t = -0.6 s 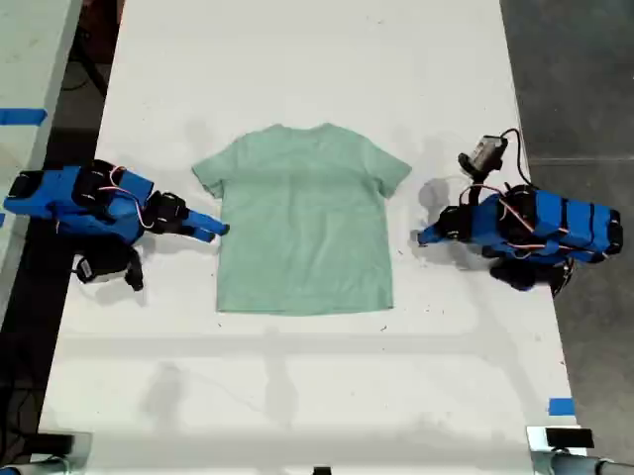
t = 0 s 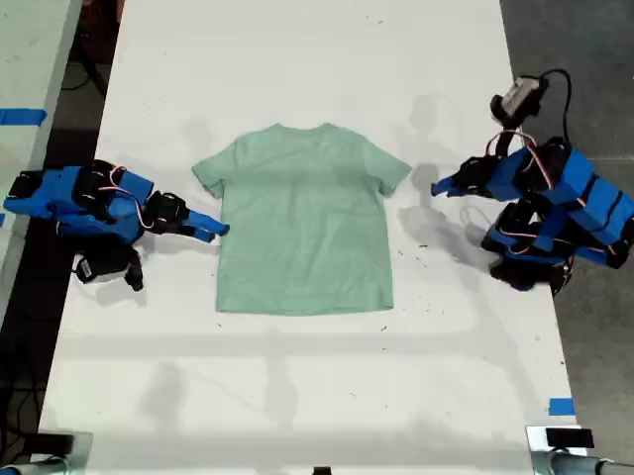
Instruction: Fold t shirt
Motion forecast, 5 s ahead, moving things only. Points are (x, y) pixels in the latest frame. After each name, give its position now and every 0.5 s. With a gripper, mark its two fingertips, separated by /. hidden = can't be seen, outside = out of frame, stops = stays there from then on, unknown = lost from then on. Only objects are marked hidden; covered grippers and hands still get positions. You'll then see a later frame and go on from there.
robot's right gripper: (441, 195)/(449, 197) (422, 156)/(440, 159) (409, 167)/(413, 168) (354, 151)/(355, 151) (324, 195)/(338, 190) (379, 166)/(381, 166) (415, 238)/(416, 238) stops

